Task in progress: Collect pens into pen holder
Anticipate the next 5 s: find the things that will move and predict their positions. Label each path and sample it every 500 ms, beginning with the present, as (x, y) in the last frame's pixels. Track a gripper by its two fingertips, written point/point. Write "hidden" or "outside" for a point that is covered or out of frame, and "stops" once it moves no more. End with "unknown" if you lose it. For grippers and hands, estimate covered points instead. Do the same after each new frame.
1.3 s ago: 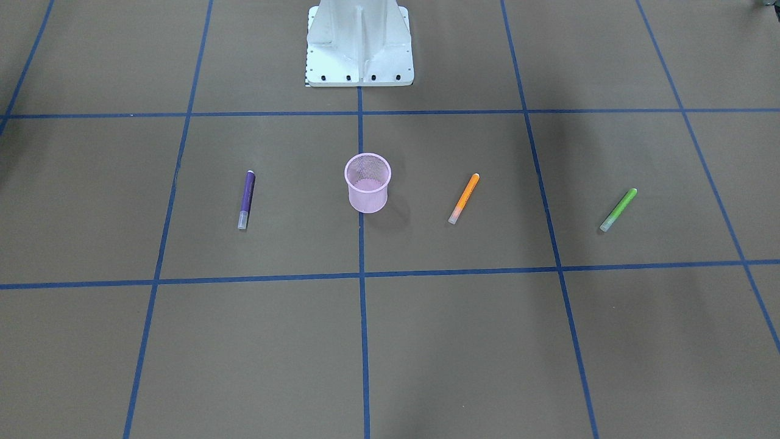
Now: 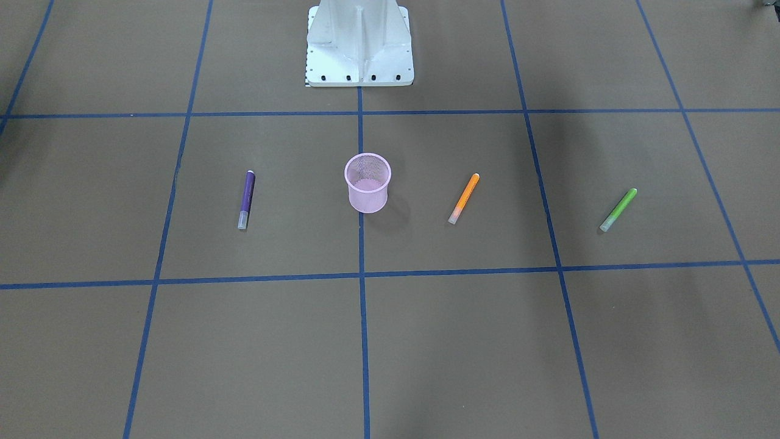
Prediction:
yellow pen: hidden hidden hidden (1, 218) (94, 215) (230, 202) (309, 180) (363, 167) (368, 181) stops
robot's left gripper: outside outside outside outside outside outside outside outside outside outside/(779, 166) (766, 200)/(719, 191)
robot's right gripper: outside outside outside outside (94, 226)/(85, 226) (258, 204)/(249, 204) (332, 180)/(323, 181) (370, 174)/(361, 175) (374, 187)/(365, 189) (372, 185)/(364, 187) (377, 178)/(361, 180)

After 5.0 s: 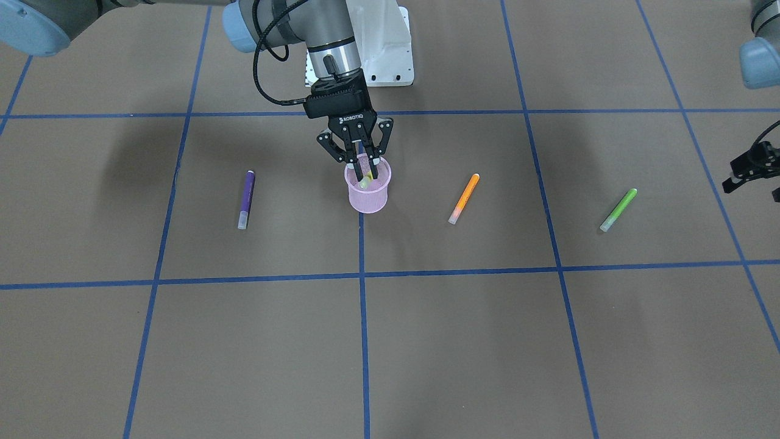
green pen: (618, 210) (618, 210) (618, 210) (618, 210) (618, 210) (618, 210) (618, 210) (619, 210) (621, 212) (601, 209) (549, 198)
robot's left gripper: (772, 199)/(725, 190) (695, 207)/(652, 193) (676, 211)/(635, 187) (659, 219)/(622, 192) (643, 223)/(609, 197) (634, 229)/(605, 206) (627, 228)/(607, 212) (626, 227)/(607, 212) (624, 226)/(609, 214) (616, 220)/(610, 216) (582, 214)/(576, 209)
robot's right gripper: (375, 179)/(363, 181) (377, 155)/(331, 165) (294, 166)/(248, 175) (227, 174)/(179, 182) (194, 176)/(146, 185) (191, 178)/(142, 186) (189, 179)/(140, 187) (189, 179)/(140, 187) (188, 179)/(140, 187) (186, 180)/(137, 187) (177, 182)/(127, 189)

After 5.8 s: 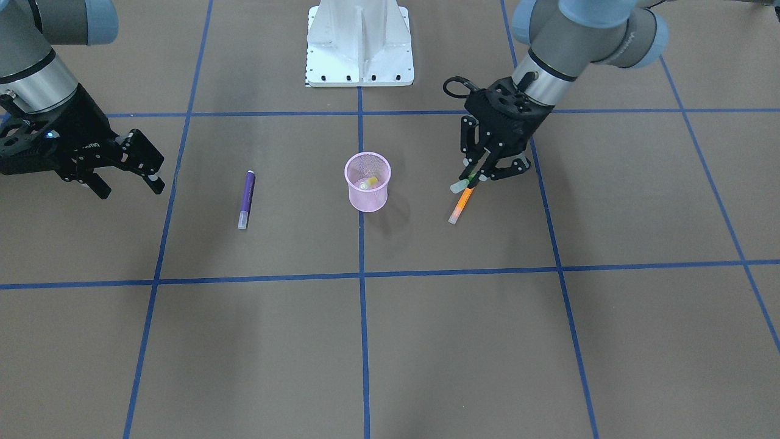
green pen: (469, 182) (430, 178) (390, 173) (352, 170) (354, 171) (355, 172) (359, 175) (363, 179) (368, 183) stops
robot's left gripper: (471, 186)/(465, 181) (388, 162)/(382, 156) (363, 163)/(358, 158) (346, 171)/(341, 166) (341, 170)/(337, 166) (349, 172)/(344, 167) (351, 172)/(334, 155) (377, 173)/(350, 154) (462, 182)/(430, 169) (532, 181)/(484, 161) (536, 175)/(490, 155)
robot's right gripper: (161, 191)/(111, 196) (159, 196)/(109, 199) (158, 200)/(109, 203) (159, 203)/(109, 206) (158, 205)/(109, 207) (158, 205)/(109, 207) (158, 206)/(109, 208) (158, 212)/(110, 212) (200, 206)/(155, 204) (248, 190)/(206, 190) (259, 188)/(216, 190)

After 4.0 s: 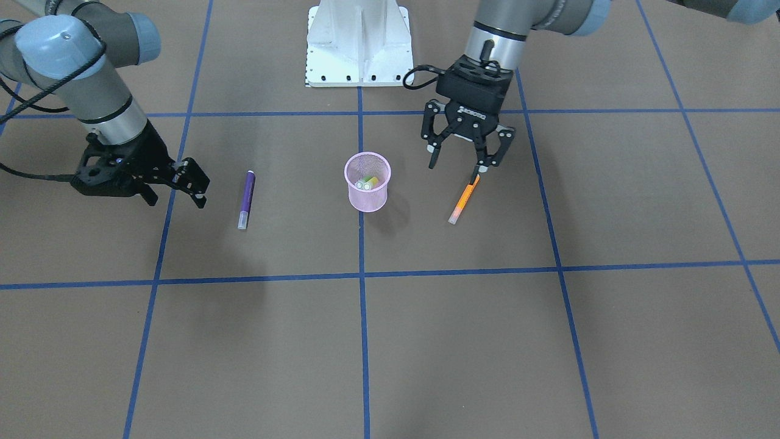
purple pen: (246, 200) (246, 200) (246, 200) (246, 200) (246, 200) (246, 200) (246, 199) (259, 191) (271, 183) (319, 173) (344, 169)
robot's left gripper: (467, 183)/(434, 169) (533, 181)/(484, 161) (537, 175)/(491, 155) (542, 170)/(496, 151) stops
robot's right gripper: (203, 205)/(158, 203) (250, 189)/(207, 190) (259, 189)/(216, 190) (252, 201)/(213, 203) (260, 208)/(231, 207) (257, 208)/(233, 208) (250, 209)/(237, 209) (252, 206)/(243, 206) (274, 194)/(265, 195) (329, 177)/(320, 179) (359, 168)/(350, 171)

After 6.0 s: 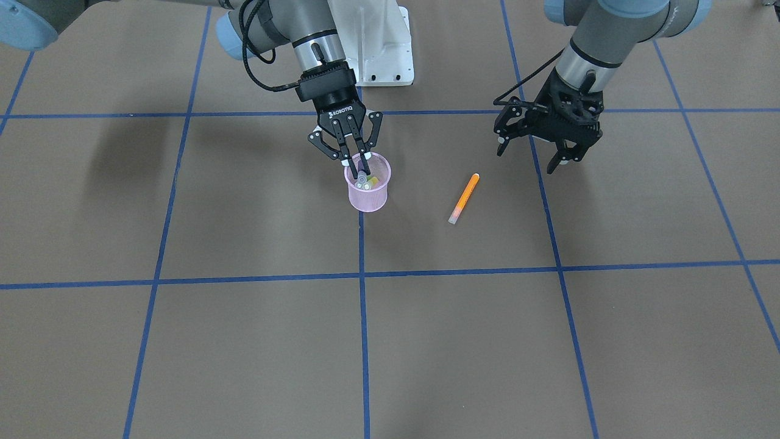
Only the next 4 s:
robot's left gripper: (546, 171)/(501, 154) (545, 174)/(500, 157) (544, 179)/(499, 164) (524, 193)/(480, 179) (496, 201)/(460, 183) (477, 207)/(447, 189) (471, 210)/(448, 196) stops
robot's right gripper: (368, 177)/(359, 180) (369, 173)/(359, 176) (377, 158)/(336, 171) (332, 167)/(286, 181) (247, 203)/(201, 211) (183, 207)/(137, 213) (177, 207)/(130, 213) stops

